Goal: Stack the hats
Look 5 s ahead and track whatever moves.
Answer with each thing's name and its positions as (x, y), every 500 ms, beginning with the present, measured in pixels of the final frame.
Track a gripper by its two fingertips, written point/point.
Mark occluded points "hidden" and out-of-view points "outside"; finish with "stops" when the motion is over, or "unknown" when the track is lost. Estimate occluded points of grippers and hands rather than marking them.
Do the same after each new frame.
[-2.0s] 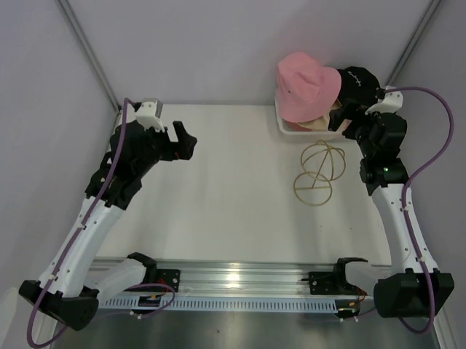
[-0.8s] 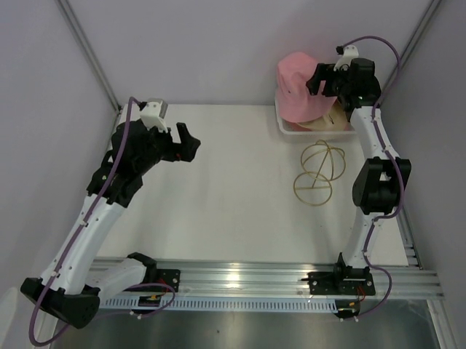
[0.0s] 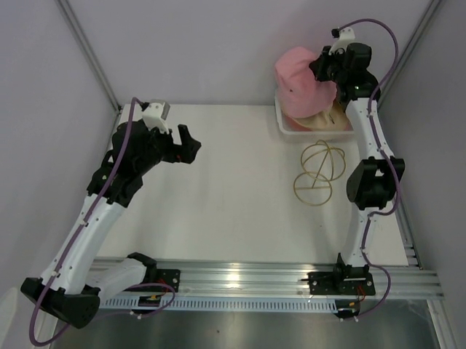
pink bucket hat: (305, 83) (322, 103) (327, 141) (324, 168) (324, 178) stops
robot's left gripper: (173, 139)/(199, 143) (173, 140)/(198, 146) (172, 140)/(197, 147) (177, 139)/(201, 146) (180, 140)/(204, 147) (183, 140)/(206, 146) (192, 130)/(215, 135) (191, 122)/(214, 126) (195, 122)/(217, 126) (211, 143)/(230, 146) (226, 151)/(234, 154)
robot's right gripper: (311, 65)/(311, 65) (345, 55)/(345, 55) (340, 131)/(340, 131) (340, 153)/(340, 153) (346, 177)/(349, 179) (345, 151)/(371, 159) (354, 129)/(385, 135) (346, 113)/(372, 124) (362, 114)/(383, 129) (356, 137)/(374, 152) (368, 147)/(384, 163)

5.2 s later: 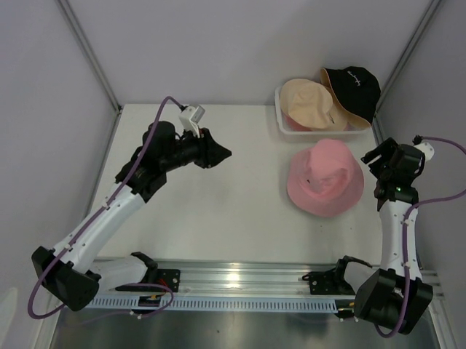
robot's left gripper: (226, 150)/(231, 152) (225, 150)/(233, 154) (229, 127)/(239, 132) (224, 108)/(238, 115) (218, 97)/(236, 103) (223, 117)/(242, 121) (217, 134)/(239, 139) (209, 133)/(233, 139) (203, 132)/(228, 138) stops
robot's right gripper: (369, 154)/(384, 169) (359, 172)/(373, 186) (356, 172)/(369, 186) (354, 176)/(366, 190) (351, 180)/(365, 196) (377, 139)/(397, 156) (354, 107)/(379, 115) (320, 75)/(344, 76) (307, 98)/(328, 98) (322, 101)/(336, 101) (324, 97)/(324, 97)

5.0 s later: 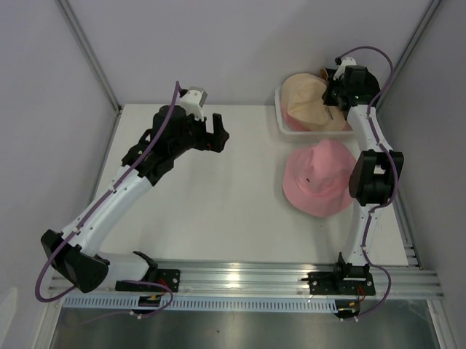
beige bucket hat: (312, 103) (316, 67) (335, 104) (342, 134) (336, 146) (325, 149) (328, 164) (329, 172) stops
robot's left gripper: (202, 129)/(228, 135) (201, 130)/(227, 135) (205, 130)/(230, 135) (215, 126)/(237, 129) (199, 128)/(223, 132) (200, 143)/(224, 148) (203, 146)/(226, 151) (216, 149)/(239, 153) (258, 143)/(272, 141) (274, 152)/(282, 145) (283, 162)/(290, 154)
robot's right gripper: (324, 97)/(324, 97) (335, 52)/(335, 52) (350, 100)/(350, 100) (361, 130)/(361, 130) (350, 147)/(350, 147) (340, 138)/(340, 138) (343, 155)/(343, 155) (342, 157)/(361, 172) (378, 144)/(399, 164) (365, 177)/(375, 199) (365, 170)/(375, 189)

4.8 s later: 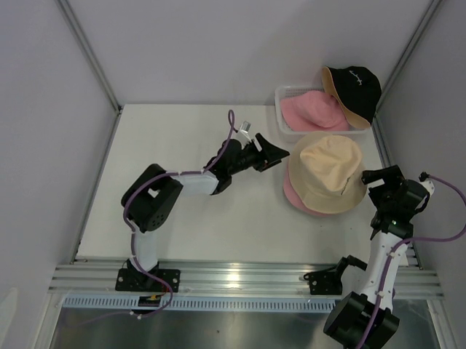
pink bucket hat: (320, 178) (320, 178) (320, 177) (319, 176) (315, 174) (312, 174) stops
beige bucket hat: (328, 173) (327, 173) (327, 173) (323, 173) (318, 172) (315, 172) (312, 173) stops
robot's left gripper: (281, 159)/(288, 152) (288, 159)/(294, 151) (296, 157)/(298, 154) (290, 162)/(290, 162) (283, 165)/(283, 165) (280, 167)/(280, 167) (279, 167)/(279, 167) (278, 166)/(278, 166) (262, 167)/(278, 162) (243, 134)/(262, 130) (211, 111)/(234, 112)
robot's right gripper: (366, 171)/(376, 191) (363, 170)/(373, 189) (362, 170)/(372, 189) (363, 171)/(372, 190) (361, 173)/(371, 191) (352, 155)/(363, 168) (341, 157)/(351, 166) (340, 167)/(347, 173) (366, 137)/(384, 153) (364, 131)/(383, 146) (361, 88)/(383, 100)

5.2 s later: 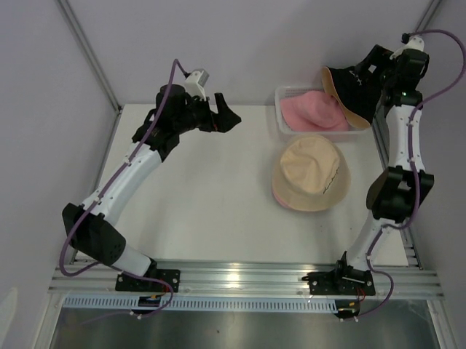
black bucket hat: (352, 95) (352, 95) (351, 94) (337, 77) (315, 66) (310, 128) (307, 150) (309, 165) stops
robot's left gripper: (219, 116)/(239, 118) (222, 115)/(242, 118) (227, 112)/(246, 117) (227, 91)/(247, 96) (227, 103)/(246, 102) (209, 113)/(227, 115) (220, 128)/(236, 130) (242, 143)/(256, 139) (244, 161)/(256, 151) (257, 169)/(264, 157) (263, 171)/(269, 159)
robot's right gripper: (358, 67)/(379, 76) (357, 78)/(379, 84) (362, 83)/(365, 84) (349, 63)/(349, 63) (330, 51)/(330, 51) (326, 119)/(326, 119) (317, 150)/(317, 150) (303, 173)/(328, 160) (342, 126)/(366, 141) (356, 156)/(364, 176) (349, 154)/(352, 167)

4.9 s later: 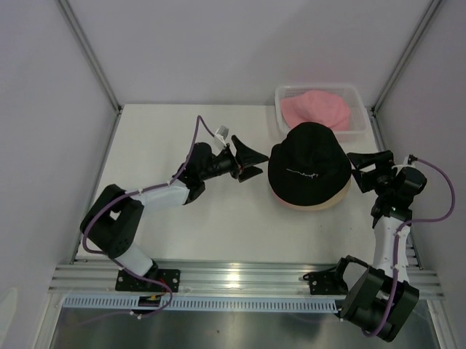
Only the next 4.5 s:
robot's left gripper: (263, 170)/(268, 158) (264, 171)/(270, 159) (264, 178)/(271, 166) (270, 180)/(275, 174) (273, 177)/(277, 170) (258, 180)/(262, 173) (266, 175)/(269, 169) (275, 171)/(278, 165) (278, 169)/(279, 166) (275, 170)/(275, 170)
robot's right gripper: (349, 154)/(353, 169) (348, 160)/(349, 162) (346, 166)/(346, 166) (346, 166)/(346, 166) (342, 171)/(342, 171) (342, 171)/(342, 171) (342, 172)/(342, 172) (341, 172)/(341, 172) (341, 175)/(341, 175) (340, 178)/(340, 178)

